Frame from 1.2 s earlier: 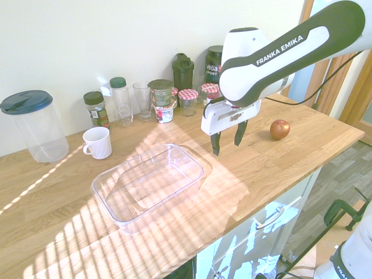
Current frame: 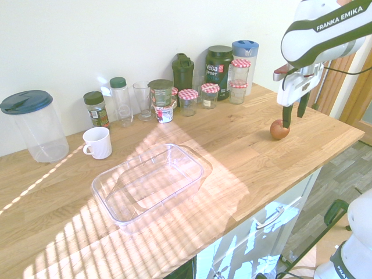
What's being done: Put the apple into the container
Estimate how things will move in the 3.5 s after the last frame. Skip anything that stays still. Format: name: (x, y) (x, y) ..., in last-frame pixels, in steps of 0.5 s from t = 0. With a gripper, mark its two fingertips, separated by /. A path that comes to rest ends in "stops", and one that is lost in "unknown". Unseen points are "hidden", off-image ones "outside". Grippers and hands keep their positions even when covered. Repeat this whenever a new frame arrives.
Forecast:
red apple: (280, 130) (279, 129) (279, 129) (276, 125) (270, 113) (229, 103) (181, 125) (160, 158)
robot gripper: (286, 128)/(300, 117) (283, 130)/(295, 120) (279, 132)/(290, 124) (275, 130)/(285, 122) (269, 119)/(280, 111) (226, 109)/(239, 101) (179, 133)/(192, 121) (158, 169)/(171, 154)

